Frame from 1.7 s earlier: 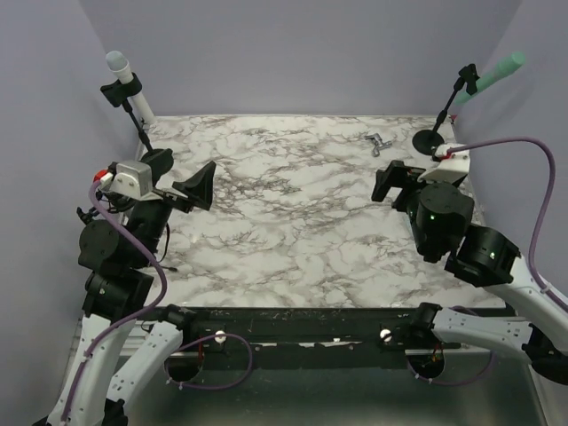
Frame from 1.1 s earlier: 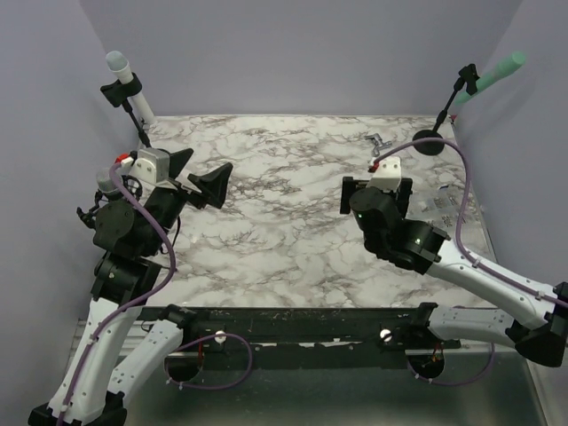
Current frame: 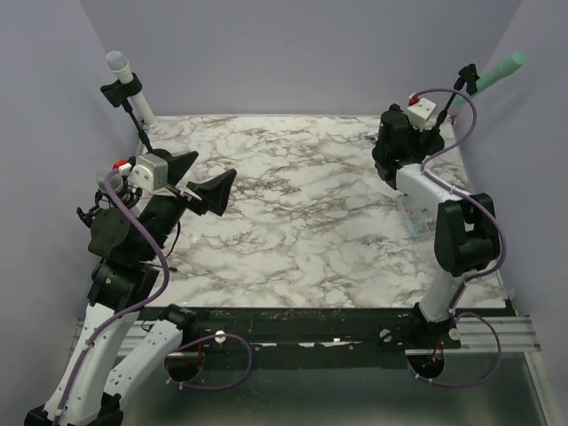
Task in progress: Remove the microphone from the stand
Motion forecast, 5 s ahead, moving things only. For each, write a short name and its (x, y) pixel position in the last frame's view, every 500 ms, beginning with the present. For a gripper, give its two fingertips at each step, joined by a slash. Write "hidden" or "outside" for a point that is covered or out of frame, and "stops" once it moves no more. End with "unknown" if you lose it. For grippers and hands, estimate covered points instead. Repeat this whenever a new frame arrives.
green microphone: (489, 79) (489, 79) (489, 79) (488, 77) (487, 74) (487, 74) (487, 74) (488, 76) (488, 79) (474, 89) (425, 105)
black round-base microphone stand: (443, 115) (443, 115) (443, 115) (442, 115) (441, 113) (440, 113) (439, 113) (439, 115) (439, 118) (426, 131) (383, 152)
robot's right gripper: (404, 123)/(431, 139) (420, 113)/(443, 129) (425, 105)/(448, 120) (428, 104)/(447, 117) (430, 108)/(444, 116) (428, 128)/(433, 131) (427, 127)/(435, 131) (434, 108)/(444, 114) (436, 111)/(442, 115) (425, 129)/(432, 132) (378, 148)/(386, 150)

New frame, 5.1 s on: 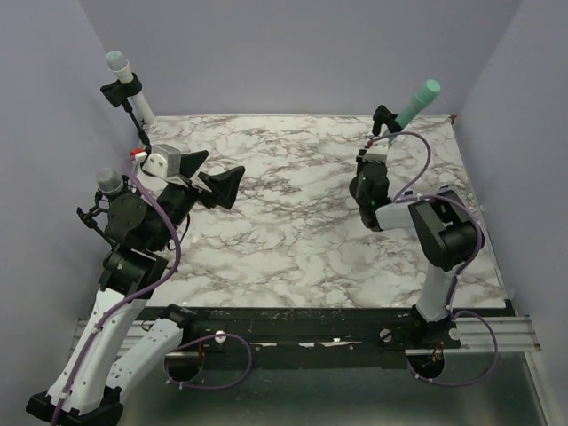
green microphone: (413, 109) (382, 138) (351, 167) (326, 190) stops
black round-base microphone stand: (373, 157) (344, 185) (314, 213) (291, 236) stops
robot's left gripper: (209, 151)/(244, 165) (213, 151)/(247, 165) (231, 156)/(262, 172) (237, 158)/(268, 177) (243, 161)/(274, 180) (258, 167)/(285, 192) (268, 174)/(292, 203) (279, 184)/(301, 216) (277, 182)/(300, 213) (285, 182)/(306, 212) (291, 186)/(310, 214)
robot's right gripper: (367, 154)/(376, 155) (320, 190)/(329, 188) (290, 217)/(299, 215) (276, 232)/(293, 226) (286, 242)/(317, 233) (317, 255)/(347, 253) (323, 220)/(352, 213) (307, 190)/(343, 189) (316, 175)/(346, 177) (319, 176)/(335, 176) (317, 176)/(333, 176)

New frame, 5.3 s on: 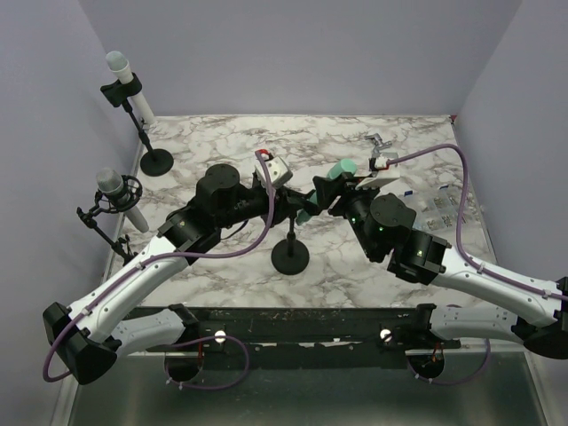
green microphone: (326, 190) (347, 192) (367, 193) hidden (388, 236) (384, 232) (388, 231) (393, 230) (385, 230) (379, 230) (377, 231)
robot's left gripper: (297, 195)/(302, 203) (297, 194)/(301, 201) (296, 194)/(302, 201) (290, 187)/(308, 212) (279, 182)/(301, 212) (271, 178)/(295, 208) stops
robot's right gripper: (317, 176)/(333, 176) (331, 171)/(349, 171) (361, 185)/(379, 187) (371, 211)/(388, 212) (381, 218)/(395, 217) (379, 215)/(392, 212) (377, 216)/(393, 212) (372, 214)/(394, 210) (358, 196)/(384, 195) (323, 189)/(342, 186) (303, 199)/(318, 194)

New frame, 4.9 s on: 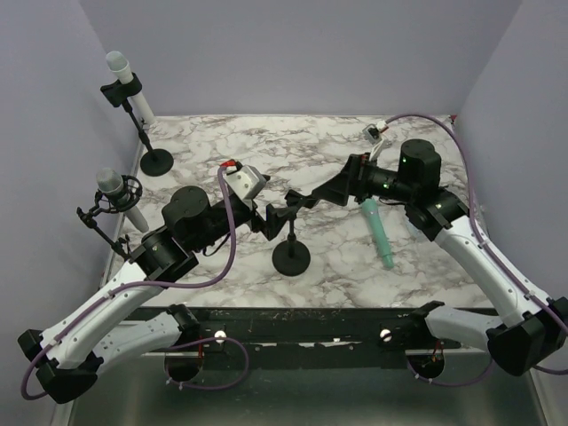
black round-base microphone stand: (293, 236) (293, 236) (292, 236) (292, 239) (292, 243) (292, 247) (292, 247) (292, 246) (292, 234) (297, 203) (304, 183)
robot's right gripper: (313, 192)/(327, 188) (298, 194)/(315, 190) (293, 197)/(310, 192) (297, 216)/(315, 213) (297, 224)/(316, 222) (295, 233)/(311, 227) (294, 239)/(303, 236) (294, 237)/(299, 235) (290, 208)/(295, 207) (306, 161)/(306, 161) (306, 138)/(307, 138)

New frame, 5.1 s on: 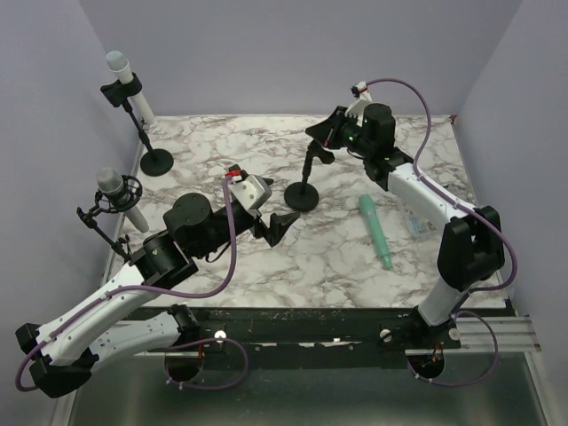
black round-base microphone stand: (305, 179) (302, 184) (302, 184) (298, 183) (307, 172) (332, 153) (339, 151) stops
robot's left gripper: (274, 181)/(299, 212) (274, 181)/(300, 212) (278, 183)/(303, 214) (281, 185)/(305, 216) (281, 186)/(305, 217) (281, 187)/(305, 218) (279, 186)/(303, 217) (279, 186)/(303, 217) (279, 185)/(304, 214) (241, 183)/(277, 200) (162, 212)/(202, 208)
robot's right gripper: (308, 131)/(308, 131) (308, 137)/(330, 129) (306, 167)/(322, 147) (300, 171)/(312, 154) (304, 162)/(307, 158) (336, 128)/(342, 127) (341, 132)/(347, 132) (332, 123)/(362, 124) (346, 157)/(377, 160) (330, 168)/(356, 167) (305, 182)/(323, 180)

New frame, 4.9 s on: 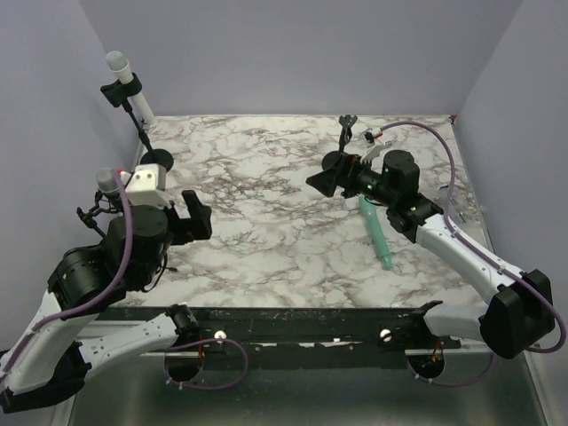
silver-grey microphone: (123, 201) hidden hidden hidden hidden hidden hidden (75, 170) (236, 201) (260, 243) (259, 241)
robot's left gripper: (169, 209)/(209, 207) (122, 200)/(166, 187) (85, 186)/(128, 168) (90, 184)/(130, 165) (96, 186)/(122, 171) (93, 180)/(112, 169) (45, 166)/(67, 148) (34, 162)/(59, 146) (228, 189)/(240, 185) (246, 215)/(256, 212) (235, 213)/(258, 209)
robot's right gripper: (308, 180)/(326, 178) (295, 190)/(312, 185) (297, 192)/(314, 186) (296, 192)/(314, 188) (296, 193)/(314, 188) (296, 193)/(314, 188) (296, 193)/(314, 188) (294, 193)/(312, 189) (277, 221)/(281, 216) (251, 249)/(256, 244) (255, 248)/(260, 244)

